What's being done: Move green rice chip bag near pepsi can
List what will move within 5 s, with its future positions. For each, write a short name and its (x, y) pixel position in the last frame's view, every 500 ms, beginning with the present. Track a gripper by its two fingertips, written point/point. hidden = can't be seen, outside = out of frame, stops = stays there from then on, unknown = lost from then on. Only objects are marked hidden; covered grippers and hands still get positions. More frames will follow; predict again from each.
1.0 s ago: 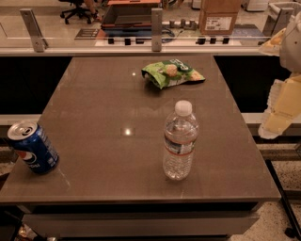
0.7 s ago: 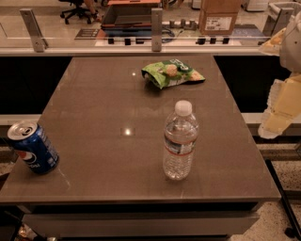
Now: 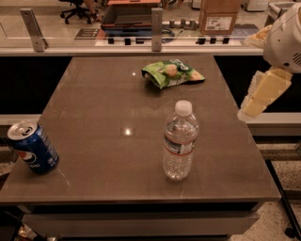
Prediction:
robot gripper: (243, 117)/(245, 42) (218, 103)/(228, 35) (198, 91)/(209, 32) (180, 84)/(189, 34) (171, 87)/(178, 42) (165, 91)/(171, 53) (163, 88)/(167, 60) (163, 83)/(165, 63) (163, 81)/(164, 63) (164, 80)/(165, 62) (167, 76)/(169, 60)

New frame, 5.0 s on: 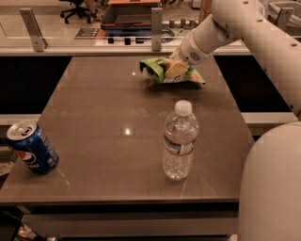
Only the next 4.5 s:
green rice chip bag: (171, 71) (172, 64) (167, 56) (149, 53) (126, 55) (108, 71) (101, 90) (98, 105) (99, 112) (98, 110)
robot gripper: (167, 76)/(169, 60) (168, 68)/(169, 53) (163, 61)/(164, 45) (146, 59)/(146, 41) (125, 62)/(124, 42) (106, 78)/(106, 56) (99, 98)/(99, 76) (96, 113)/(97, 91) (96, 119)/(98, 97) (95, 116)/(96, 95)

